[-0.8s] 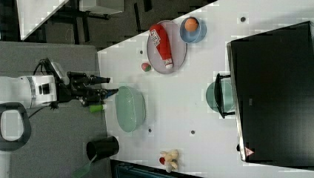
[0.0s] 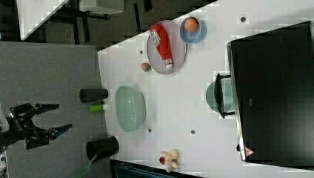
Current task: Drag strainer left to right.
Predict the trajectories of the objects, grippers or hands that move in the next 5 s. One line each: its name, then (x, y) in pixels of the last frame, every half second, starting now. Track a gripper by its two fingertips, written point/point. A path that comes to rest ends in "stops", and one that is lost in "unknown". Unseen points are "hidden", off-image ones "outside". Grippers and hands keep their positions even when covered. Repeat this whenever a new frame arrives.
green oval strainer: (130, 109) (130, 109) (130, 109) (130, 109) (130, 109) (130, 107) (135, 108) (144, 107) (156, 105) (167, 103) (177, 101)
black robot gripper: (59, 106)/(73, 125) (79, 106)/(88, 125) (98, 107)/(104, 125) (115, 106)/(118, 123) (130, 104)/(133, 121) (133, 101)/(136, 118) (138, 101)/(140, 119) (148, 99)/(150, 118) (161, 95)/(163, 116) (173, 91)/(177, 114) (184, 88)/(189, 112)

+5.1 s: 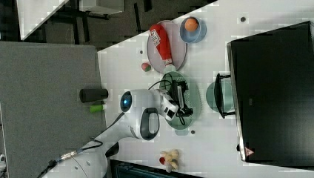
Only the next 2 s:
green oval strainer: (180, 101) (186, 104) stops
black robot gripper: (187, 87)/(192, 111) (196, 91)/(200, 116) (164, 87)/(171, 107) (125, 108)/(136, 127) (105, 118)/(118, 137)

